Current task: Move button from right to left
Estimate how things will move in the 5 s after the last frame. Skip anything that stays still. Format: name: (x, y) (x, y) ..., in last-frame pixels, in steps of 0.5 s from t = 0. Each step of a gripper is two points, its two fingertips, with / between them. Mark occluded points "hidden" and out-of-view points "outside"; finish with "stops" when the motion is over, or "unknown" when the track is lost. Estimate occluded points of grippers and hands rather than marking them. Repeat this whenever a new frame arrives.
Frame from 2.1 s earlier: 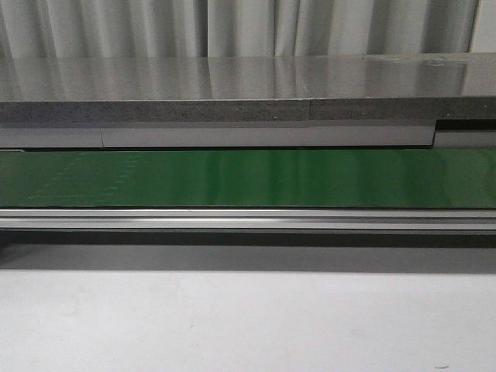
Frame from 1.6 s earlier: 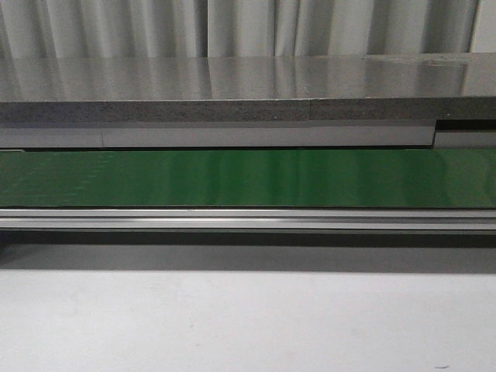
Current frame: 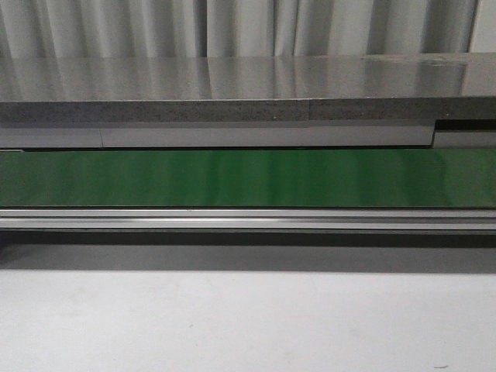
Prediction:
black push button with yellow cap: hidden hidden hidden hidden hidden hidden (468, 161) (435, 162) (401, 163) (366, 163) (330, 163)

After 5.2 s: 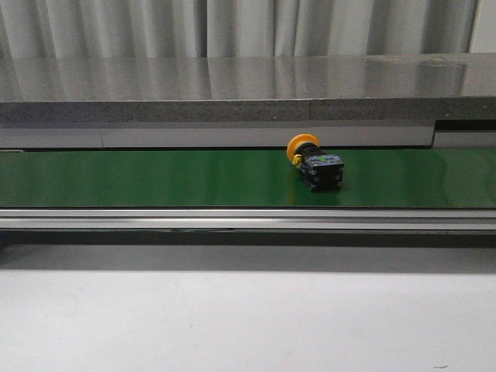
black push button with yellow cap: (316, 163) (280, 163) (245, 163) (211, 163) (176, 163) (143, 163) (108, 163) (74, 163) (40, 164) (23, 129) hidden
black robot gripper: outside outside outside outside outside outside (0, 90)/(60, 86) (3, 122)/(71, 117) (9, 175)/(88, 170) (0, 150)/(36, 147) outside

